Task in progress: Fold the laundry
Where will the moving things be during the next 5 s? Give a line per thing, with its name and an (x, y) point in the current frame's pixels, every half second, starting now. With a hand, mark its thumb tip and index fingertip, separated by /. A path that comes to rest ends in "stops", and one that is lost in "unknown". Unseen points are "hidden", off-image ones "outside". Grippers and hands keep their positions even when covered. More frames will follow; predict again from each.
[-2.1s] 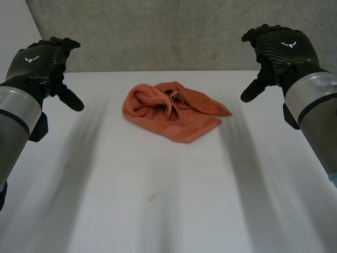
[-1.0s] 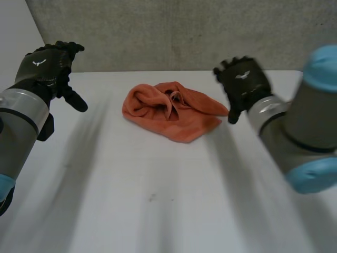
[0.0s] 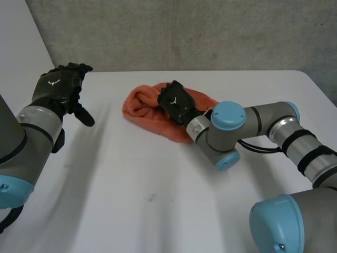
orange towel: (173, 112) (174, 112) (175, 112) (175, 112) (177, 107) (192, 96) (210, 128) (184, 151) (182, 167) (178, 168) (174, 168)
left hand: (92, 124)/(91, 69) (93, 124)/(91, 69) (93, 126)/(92, 71) (95, 128)/(94, 75) (97, 127)/(97, 74) (116, 121)/(119, 72) (159, 139)/(168, 112) (144, 151)/(157, 115) (111, 177)/(125, 134) (103, 167)/(115, 136) (95, 158)/(105, 138)
right hand: (171, 116)/(160, 101) (190, 75)/(169, 44) (193, 74)/(173, 43) (186, 101)/(173, 80) (188, 93)/(180, 78) (221, 30)/(211, 9) (246, 49)/(237, 31) (256, 125)/(246, 108) (260, 145)/(252, 129) (270, 146)/(261, 131) (280, 147)/(270, 132)

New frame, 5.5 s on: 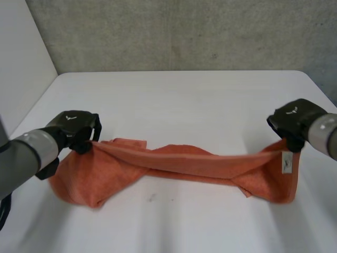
orange towel: (170, 169) (175, 128) (158, 139) (166, 143) stops
left hand: (87, 148)/(95, 140) (80, 111)/(86, 102) (82, 157)/(86, 148) (72, 173)/(81, 152) (84, 188)/(98, 157) (84, 190)/(97, 158) (83, 193)/(96, 159) (82, 191)/(94, 158) (80, 185)/(92, 156) (80, 196)/(97, 158) (79, 191)/(95, 154)
right hand: (291, 147)/(279, 134) (283, 91)/(275, 76) (275, 133)/(269, 118) (310, 132)/(305, 117) (304, 136)/(300, 121) (303, 138)/(298, 123) (301, 140)/(296, 124) (300, 141)/(294, 127) (298, 144)/(292, 129) stops

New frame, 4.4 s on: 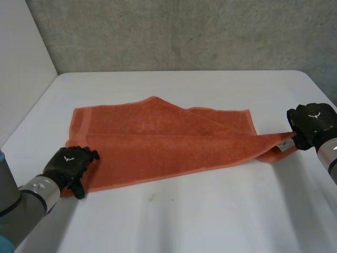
orange towel: (165, 144) (165, 144) (165, 144) (165, 144) (165, 143) (165, 143) (166, 141) (165, 162) (166, 158) (164, 149) (163, 148)
left hand: (81, 196)/(98, 158) (79, 193)/(95, 156) (79, 185)/(95, 149) (82, 194)/(99, 156) (82, 193)/(98, 153) (81, 175)/(92, 150) (73, 164)/(82, 150) (32, 166)/(41, 154) (58, 168)/(67, 155) (59, 147)/(66, 136) (62, 140)/(74, 104)
right hand: (299, 144)/(293, 129) (297, 145)/(291, 130) (297, 145)/(291, 130) (297, 145)/(292, 130) (296, 147)/(290, 132) (296, 148)/(290, 133) (298, 147)/(292, 132) (327, 191)/(316, 179) (275, 141)/(264, 125) (262, 125)/(255, 111) (268, 106)/(263, 71)

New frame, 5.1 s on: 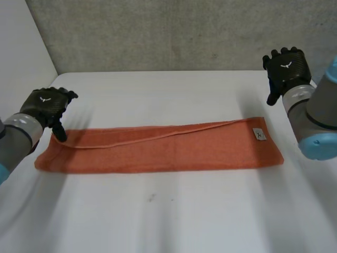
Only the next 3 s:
orange towel: (163, 148) (163, 148) (162, 147) (162, 147) (163, 147) (205, 149) (201, 151)
left hand: (63, 139)/(76, 96) (55, 166)/(68, 141) (57, 161)/(73, 122) (62, 170)/(79, 128) (63, 169)/(79, 128) (63, 166)/(79, 123) (75, 155)/(90, 109)
right hand: (271, 103)/(265, 62) (270, 152)/(258, 110) (271, 163)/(259, 128) (274, 163)/(265, 141) (276, 162)/(268, 146) (315, 130)/(306, 110) (220, 145)/(206, 125)

